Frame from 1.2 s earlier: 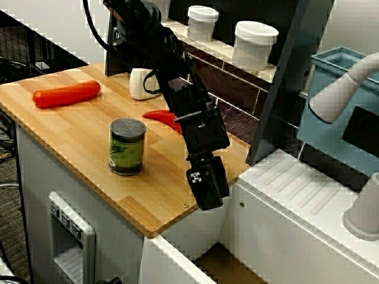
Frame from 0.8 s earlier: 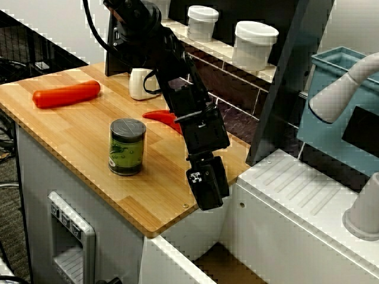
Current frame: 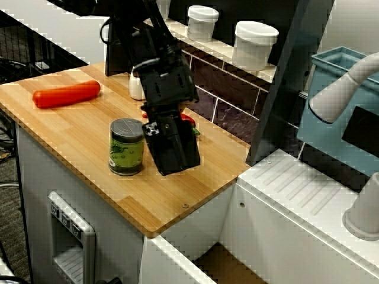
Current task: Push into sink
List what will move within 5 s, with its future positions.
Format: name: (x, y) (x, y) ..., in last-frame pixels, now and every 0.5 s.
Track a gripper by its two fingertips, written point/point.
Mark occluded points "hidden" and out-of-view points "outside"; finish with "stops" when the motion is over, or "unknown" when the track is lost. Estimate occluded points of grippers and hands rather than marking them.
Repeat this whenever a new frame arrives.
green tin can: (127, 147) (127, 147) (127, 147) (127, 147) (127, 147) (127, 147) (127, 147) (127, 147) (128, 147) (136, 148) (153, 149)
black robot gripper: (172, 172)/(189, 166) (147, 148)/(167, 139) (109, 102)/(134, 96) (72, 81)/(99, 76) (52, 100)/(79, 92) (49, 134)/(73, 122) (57, 137)/(77, 127) (63, 137)/(76, 131) (77, 146)/(85, 143) (102, 165)/(110, 161) (117, 166)/(124, 163)

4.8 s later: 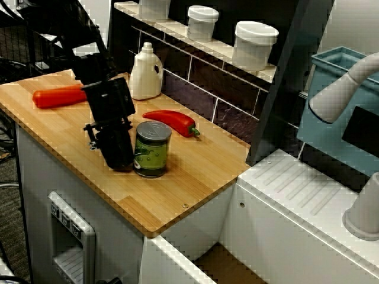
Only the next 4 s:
green tin can: (152, 149) (154, 150) (155, 150) (156, 150) (156, 150) (163, 153) (171, 158) (178, 162) (180, 163)
black robot gripper: (118, 169)/(126, 165) (114, 163)/(122, 160) (110, 158)/(117, 154) (111, 151)/(119, 148) (123, 145)/(131, 141) (136, 146)/(144, 142) (139, 150)/(147, 146) (141, 154)/(149, 151) (145, 157)/(153, 154)

